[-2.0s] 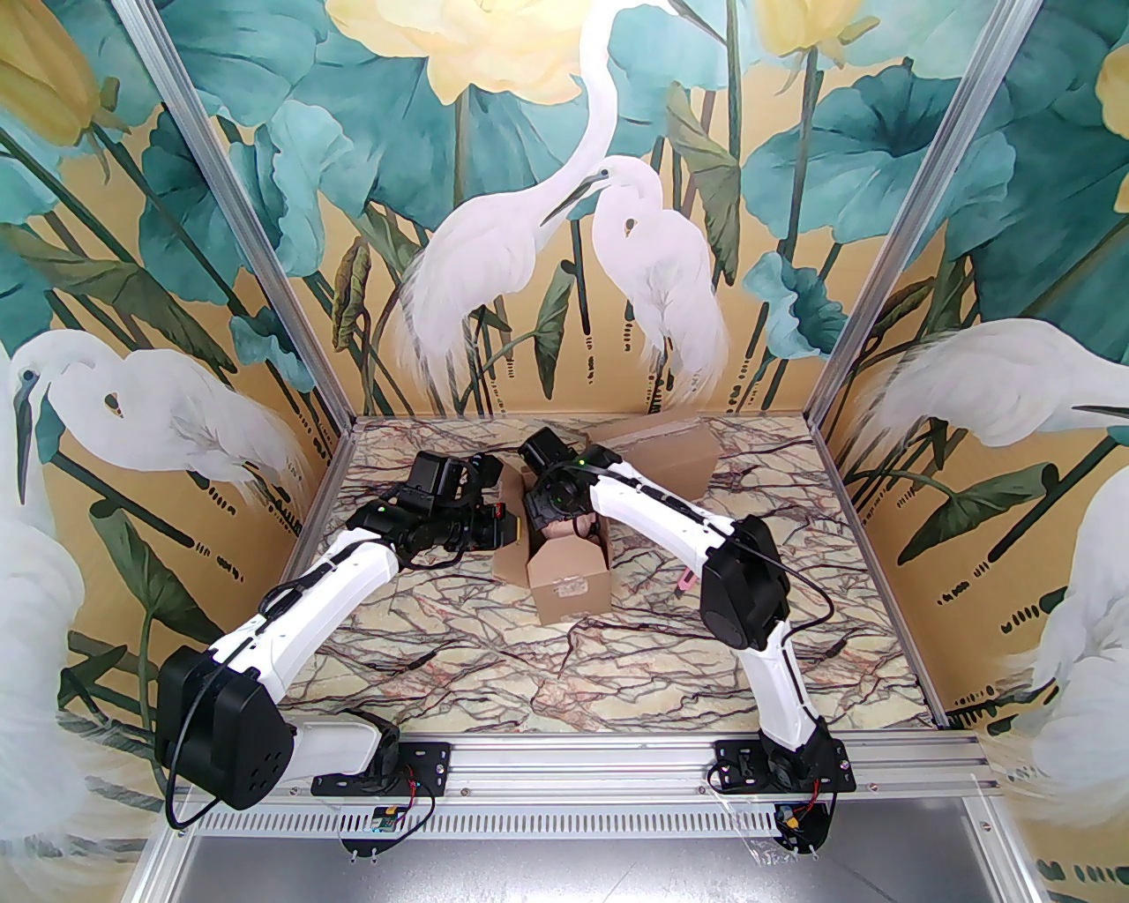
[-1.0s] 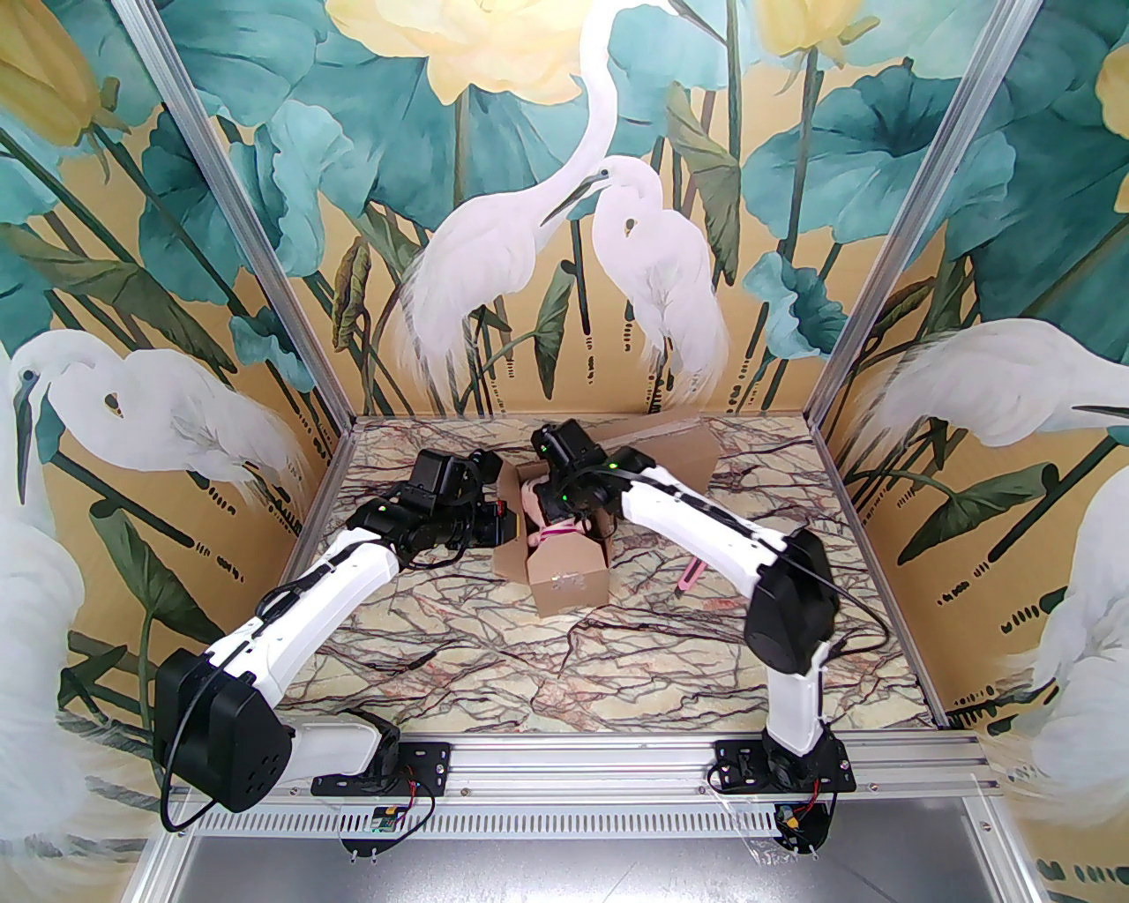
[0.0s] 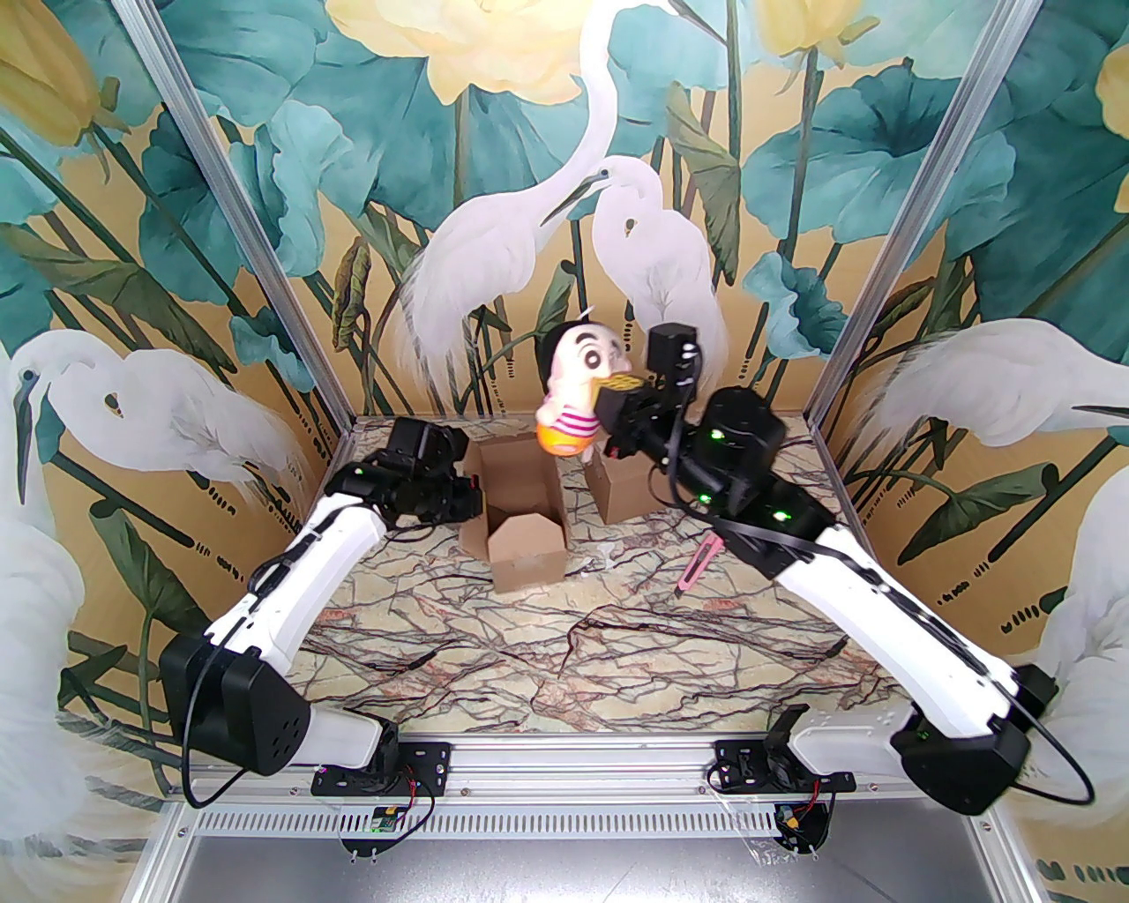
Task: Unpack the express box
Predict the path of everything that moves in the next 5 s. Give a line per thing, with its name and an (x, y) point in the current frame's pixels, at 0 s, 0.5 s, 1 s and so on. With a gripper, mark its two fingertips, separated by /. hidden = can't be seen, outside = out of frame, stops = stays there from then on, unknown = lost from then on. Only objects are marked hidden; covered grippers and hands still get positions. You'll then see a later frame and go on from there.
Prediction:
open cardboard box: (520, 511) (471, 487) (439, 486) (425, 483) (421, 480) stops
plush doll with orange shorts: (577, 386) (571, 466) (529, 506) (511, 522) stops
taped cardboard box: (653, 466) (653, 466) (653, 466) (653, 466) (653, 466) (653, 466) (649, 462) (644, 470) (635, 503) (634, 508) (634, 512)
left gripper: (487, 496)/(482, 501) (443, 464)/(437, 469) (428, 446)/(422, 451) (464, 436)/(459, 441) (534, 430)/(531, 436) (605, 424)/(603, 431) (630, 418)/(628, 425) (626, 453)/(625, 460) (644, 533)/(640, 541) (621, 523)/(617, 530) (606, 516)/(602, 524)
right gripper: (591, 386)/(609, 374) (564, 462)/(575, 450) (517, 489)/(525, 480) (528, 492)/(535, 484) (580, 479)/(585, 471) (632, 466)/(636, 458) (639, 457)/(642, 448) (644, 449)/(647, 440) (632, 474)/(635, 466) (664, 502)/(674, 492) (684, 525)/(699, 517)

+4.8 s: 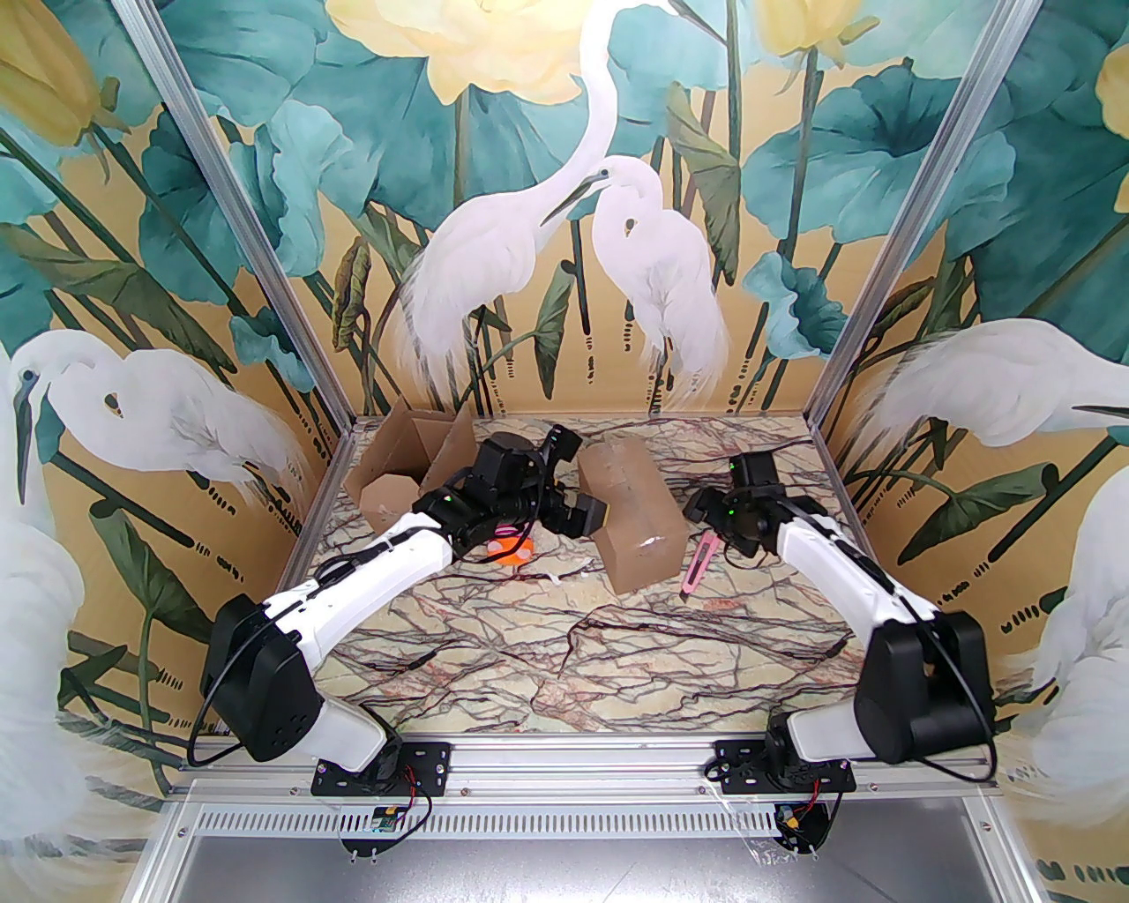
pink utility knife: (699, 564) (700, 564) (702, 564) (716, 542) (729, 501) (714, 496) (715, 512) (721, 521) (722, 523) (722, 524) (705, 506)
left gripper: (607, 517)/(603, 524) (604, 516)/(600, 523) (601, 515)/(597, 522) (612, 510)/(608, 518) (655, 512)/(650, 520) (696, 519)/(691, 526) (689, 515)/(684, 523) (671, 519)/(666, 527) (664, 519)/(659, 526) (662, 517)/(657, 524) (663, 501)/(659, 509)
right gripper: (683, 519)/(697, 508) (687, 534)/(703, 531) (692, 549)/(709, 553) (708, 535)/(721, 541) (720, 497)/(731, 500) (705, 485)/(715, 486) (708, 497)/(721, 495) (708, 510)/(731, 513) (707, 517)/(732, 522) (711, 523)/(731, 525) (698, 512)/(713, 511)

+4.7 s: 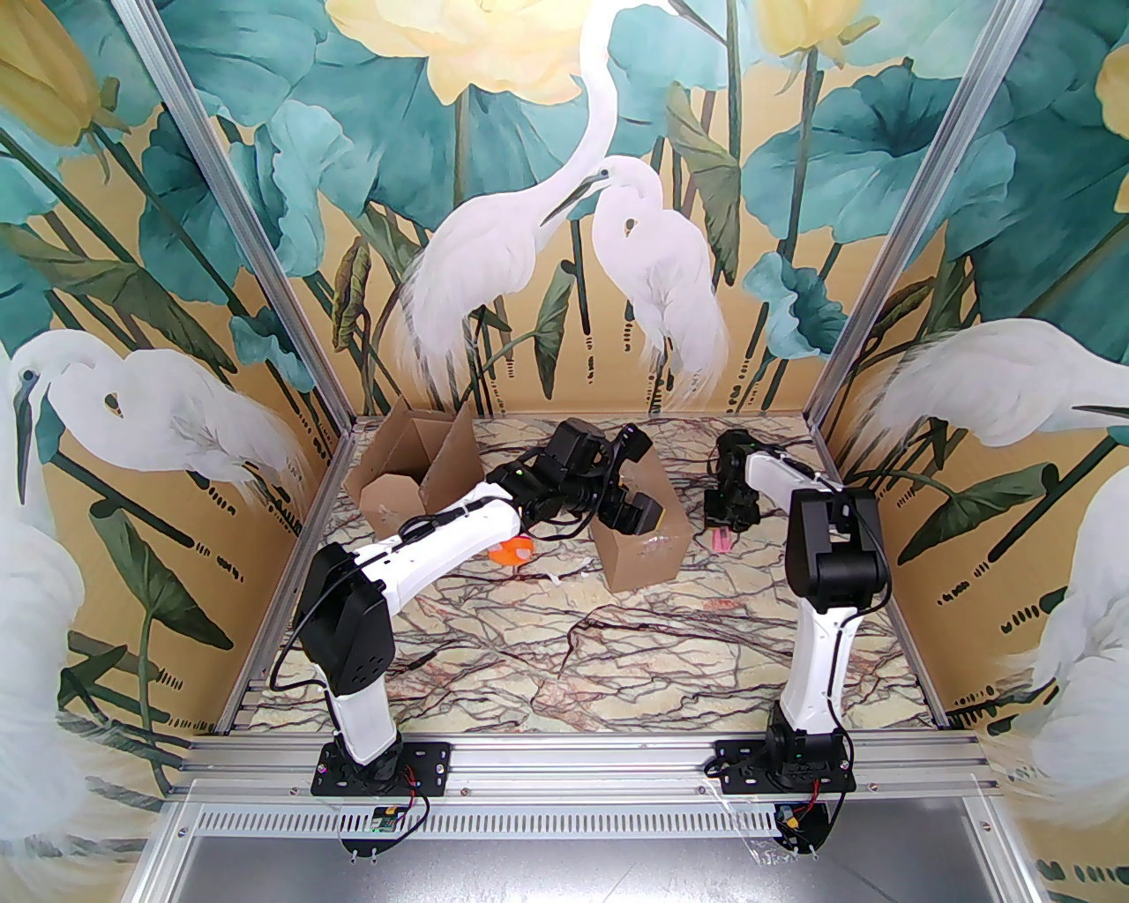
pink utility knife: (722, 524) (694, 493) (669, 471) (658, 476) (657, 476) (658, 478) (664, 458) (676, 422) (687, 385) (692, 370) (693, 370)
left gripper: (661, 517)/(656, 524) (664, 490)/(661, 498) (666, 468)/(664, 477) (662, 463)/(660, 472) (656, 460)/(654, 468) (654, 456)/(652, 465) (655, 436)/(655, 445) (660, 402)/(661, 409) (665, 367)/(668, 374) (668, 354)/(671, 361) (669, 355)/(673, 362)
right gripper: (713, 526)/(730, 526) (688, 503)/(702, 501) (666, 486)/(677, 483) (656, 490)/(666, 487) (654, 491)/(666, 487) (649, 497)/(669, 489) (655, 475)/(676, 468) (669, 429)/(685, 425) (682, 383)/(695, 382) (688, 362)/(699, 362) (689, 356)/(700, 356)

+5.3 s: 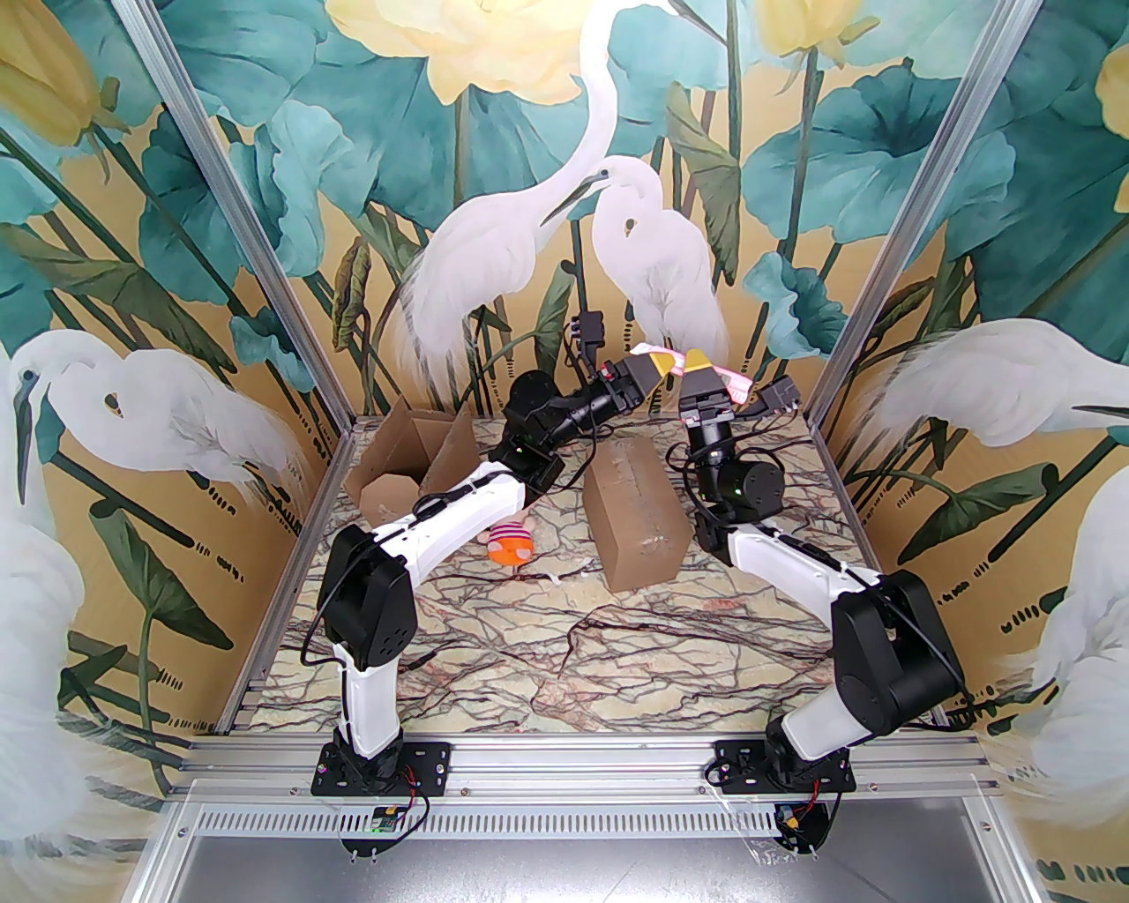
taped cardboard box: (637, 513) (637, 513) (637, 513) (637, 513) (640, 516) (649, 524) (658, 531) stops
pink utility knife: (693, 370) (702, 384) (710, 398) (714, 406) hidden hidden (663, 434) (660, 436) (654, 439) (647, 445) (647, 453)
left gripper: (670, 356)/(674, 363) (649, 374)/(651, 381) (627, 391)/(628, 398) (616, 414)/(615, 421) (618, 439)/(616, 446) (624, 452)/(623, 460) (631, 466)/(629, 474) stops
right gripper: (690, 353)/(700, 353) (695, 373)/(705, 376) (701, 393)/(710, 399) (704, 419)/(713, 424) (696, 440)/(705, 444) (677, 438)/(685, 443) (659, 436)/(666, 441) (648, 437)/(655, 442) (642, 439)/(649, 444) (633, 444)/(640, 447) (633, 452)/(640, 455)

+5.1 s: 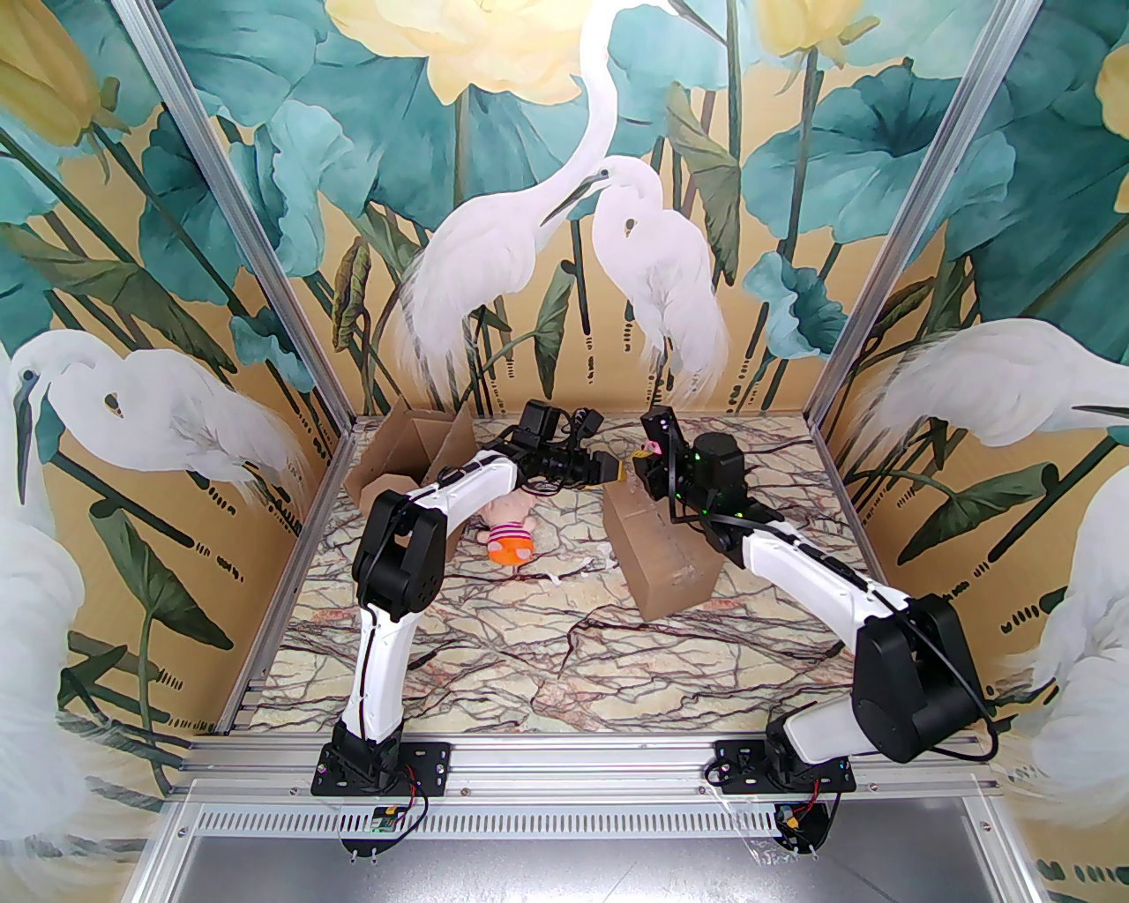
pink utility knife: (647, 455) (642, 466) (641, 466) (640, 466) (639, 466) (641, 473) (645, 481) stops
right gripper: (633, 453)/(640, 457) (628, 462)/(635, 466) (627, 463)/(634, 467) (626, 465)/(633, 469) (625, 466)/(632, 469) (627, 472)/(634, 475) (631, 481)/(638, 484) stops

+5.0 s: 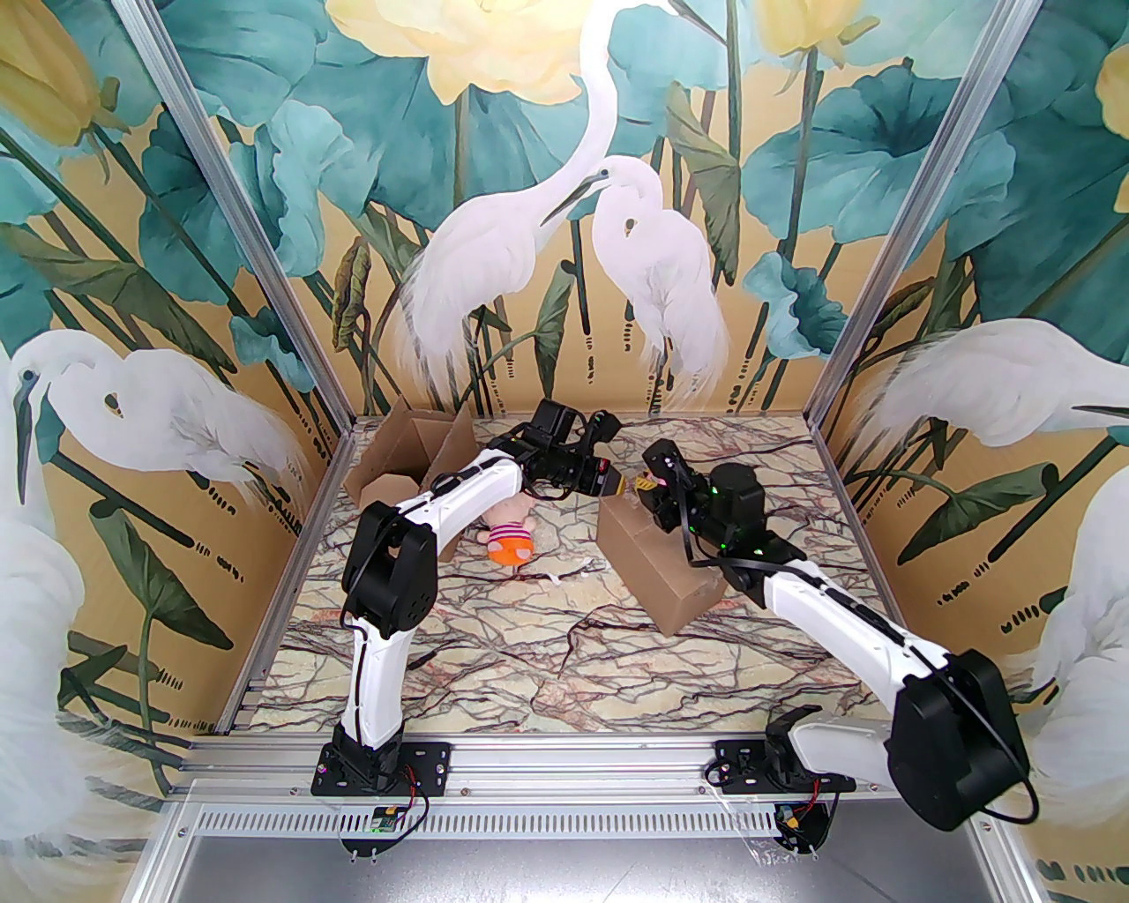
taped cardboard box: (663, 552) (661, 551) (659, 551) (655, 550) (652, 552) (644, 551) (634, 546) stops
pink utility knife: (647, 483) (658, 494) (668, 504) (675, 513) (681, 521) (684, 525) (687, 528) (688, 533) (691, 538) (696, 546) (700, 552)
left gripper: (626, 483)/(623, 490) (625, 482)/(621, 489) (623, 480)/(620, 487) (618, 480)/(615, 487) (615, 483)/(611, 490) (607, 482)/(603, 489) (597, 478)/(594, 485) (592, 476)/(589, 483) (587, 473)/(585, 481) (582, 468)/(580, 476) (579, 464)/(577, 473)
right gripper: (633, 483)/(640, 487) (644, 494)/(651, 496) (655, 504)/(662, 504) (662, 513)/(669, 513) (665, 521)/(673, 521) (668, 525)/(675, 525) (669, 528)/(676, 528) (670, 533)/(677, 533) (671, 538)/(678, 538) (676, 547)/(683, 546) (679, 554)/(686, 552)

